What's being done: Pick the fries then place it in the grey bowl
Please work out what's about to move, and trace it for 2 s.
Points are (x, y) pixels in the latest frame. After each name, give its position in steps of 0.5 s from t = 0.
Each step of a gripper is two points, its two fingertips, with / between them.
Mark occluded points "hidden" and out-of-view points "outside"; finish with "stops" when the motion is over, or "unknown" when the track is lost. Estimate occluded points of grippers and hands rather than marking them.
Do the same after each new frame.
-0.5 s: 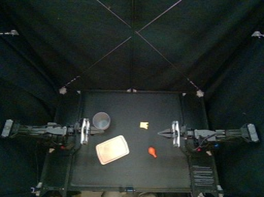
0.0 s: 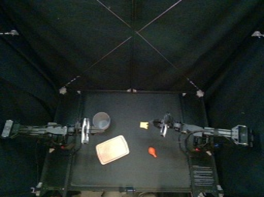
right gripper: (148, 123)/(149, 121) (142, 125)/(144, 119) (144, 130)/(146, 121) (143, 128)/(145, 122) (142, 127)/(144, 122)

